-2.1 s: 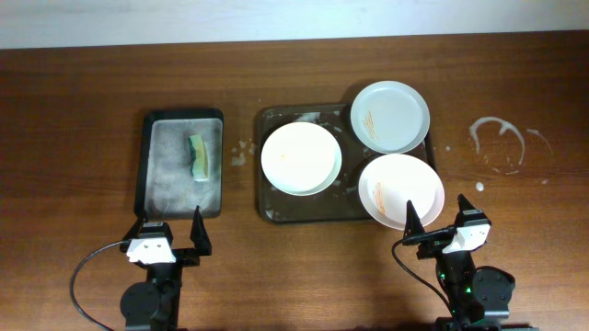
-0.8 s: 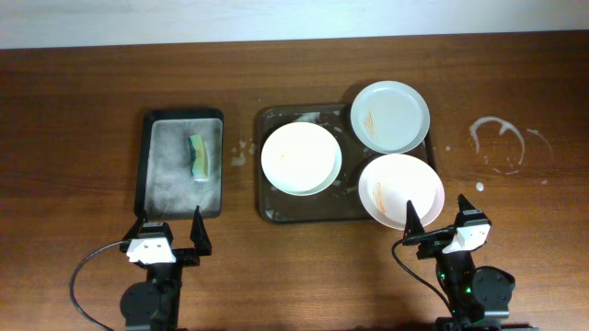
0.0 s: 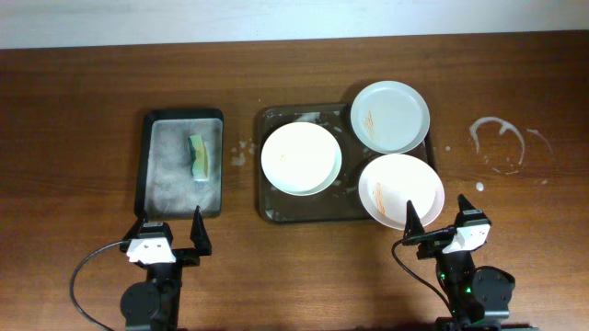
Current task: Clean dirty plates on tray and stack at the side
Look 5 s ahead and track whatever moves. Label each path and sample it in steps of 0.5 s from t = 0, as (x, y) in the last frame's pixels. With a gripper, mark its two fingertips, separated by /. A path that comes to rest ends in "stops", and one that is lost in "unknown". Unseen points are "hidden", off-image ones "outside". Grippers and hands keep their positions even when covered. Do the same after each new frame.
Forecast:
green and yellow sponge: (199, 157) (199, 157) (199, 157) (199, 157) (199, 157) (199, 157) (199, 157) (199, 157) (202, 156) (211, 154) (206, 157)
robot's left gripper: (147, 212)/(195, 208) (145, 213)/(194, 208) (149, 212)/(197, 209) (159, 207)/(208, 211) (148, 185)/(201, 189) (156, 149)/(205, 150) (172, 144)/(215, 141) (153, 161)/(185, 154) (165, 168)/(194, 162) (179, 155)/(211, 149) (201, 145)/(223, 137)
robot's right gripper: (411, 203)/(458, 197) (411, 203)/(458, 197) (409, 202)/(456, 195) (407, 203)/(456, 187) (394, 185)/(439, 157) (381, 136)/(415, 119) (342, 108)/(371, 90) (321, 121)/(345, 107) stops

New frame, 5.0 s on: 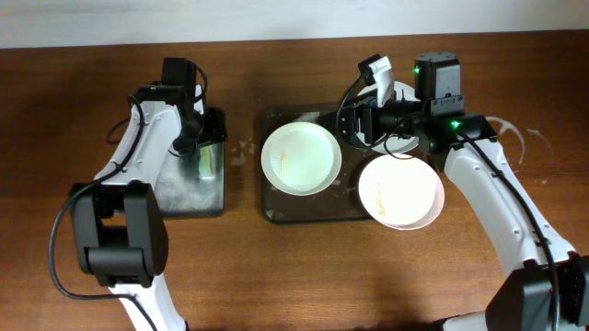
green and yellow sponge: (206, 157) (203, 157) (197, 158) (190, 158) hidden hidden (184, 174) hidden (180, 172) (180, 172) (187, 173)
robot's left gripper: (201, 146)/(224, 137) (194, 146)/(213, 140) (195, 155)/(208, 152) (180, 152)/(180, 152) (155, 156)/(155, 156) (163, 162)/(163, 162) (166, 165)/(167, 165) (178, 159)/(203, 157) (162, 154)/(166, 153) (159, 168)/(159, 168) (169, 172)/(169, 172)

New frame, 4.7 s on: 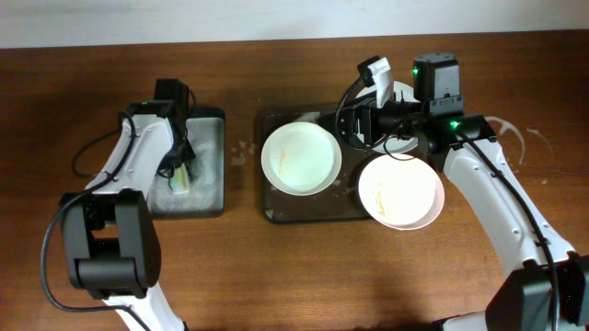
green and yellow sponge: (180, 172) (192, 173) (199, 174) (200, 175) (198, 175) (197, 175) (190, 159) (189, 153) (190, 149) (193, 146) (201, 143)
robot's left gripper: (163, 171)/(163, 171) (182, 165)/(182, 165) (179, 167)/(212, 154) (188, 172)/(208, 162) (191, 168)/(197, 166) (194, 168)/(194, 168) (187, 149)/(187, 149) (186, 148)/(186, 148) (186, 138)/(186, 138) (189, 137)/(189, 137) (191, 136)/(191, 136)
robot's right gripper: (320, 122)/(344, 108) (321, 122)/(345, 107) (321, 122)/(345, 107) (321, 122)/(345, 107) (321, 122)/(345, 107) (321, 122)/(345, 107) (324, 112)/(352, 104) (362, 122)/(382, 129) (338, 141)/(353, 145) (331, 150)/(341, 153) (335, 158)/(338, 159)

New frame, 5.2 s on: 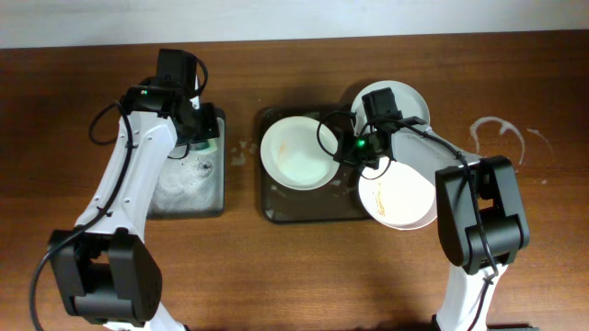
green and yellow sponge: (204, 143) (260, 115) (280, 161) (279, 165) (283, 159) (280, 159) (281, 156) (288, 149) (297, 158) (295, 160) (278, 152)
robot's left gripper: (203, 132)/(203, 132) (261, 113)/(261, 113) (282, 153)/(282, 153) (291, 146)/(291, 146) (284, 166)/(284, 166) (281, 139)/(281, 139) (299, 165)/(299, 165) (290, 138)/(290, 138) (293, 167)/(293, 167) (303, 147)/(303, 147) (273, 158)/(273, 158)

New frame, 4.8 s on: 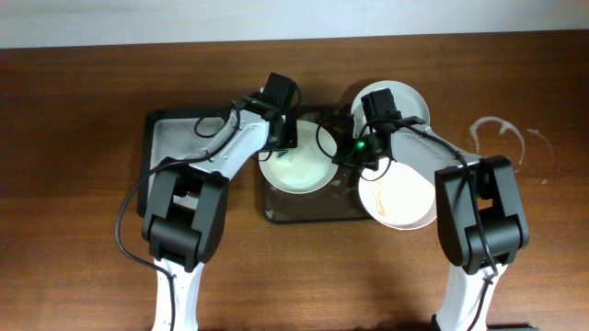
green and yellow sponge: (283, 151) (272, 155) (273, 134) (270, 128) (275, 140) (276, 141) (277, 143) stops
pale green plate: (297, 156) (297, 156) (299, 155) (340, 120) (408, 91) (416, 82) (402, 95) (391, 105) (391, 108) (394, 111) (405, 112)
robot's left gripper: (278, 146)/(278, 146) (271, 156)/(271, 156) (274, 118)/(274, 118) (269, 116)/(269, 116) (277, 129)/(277, 129) (278, 130)/(278, 130) (282, 132)/(282, 132) (282, 135)/(282, 135) stops
robot's right gripper: (334, 162)/(334, 162) (333, 163)/(333, 163) (334, 162)/(334, 162) (381, 121)/(382, 121) (448, 105)/(448, 105) (439, 90)/(439, 90) (433, 83)/(433, 83) (416, 105)/(416, 105) (446, 104)/(446, 104) (422, 112)/(422, 112) (437, 112)/(437, 112)

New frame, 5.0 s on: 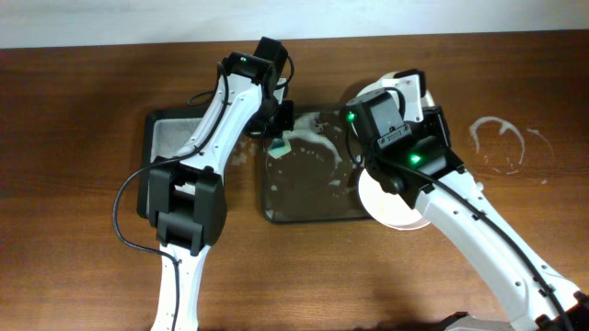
green and yellow sponge: (279, 147) (278, 147) (278, 147) (278, 147) (278, 147) (279, 146) (275, 143) (266, 126) (248, 119) (239, 117) (239, 117)
pale green plate: (405, 112) (448, 113) (499, 129) (526, 144) (514, 148) stops
robot's left gripper: (282, 137)/(282, 137) (281, 137)/(281, 137) (281, 137)/(281, 137) (281, 137)/(281, 137) (281, 137)/(281, 137) (281, 136)/(281, 136) (279, 135)/(279, 135) (269, 112)/(269, 112) (237, 105)/(237, 105) stops
robot's right gripper: (437, 112)/(437, 112) (486, 123)/(486, 123) (569, 167)/(570, 167) (558, 172)/(558, 172) (540, 157)/(550, 171) (456, 112)/(476, 123) (402, 160)/(425, 165) (363, 173)/(384, 177) (341, 190)/(356, 190) (336, 188)/(351, 188) (359, 187)/(371, 186)

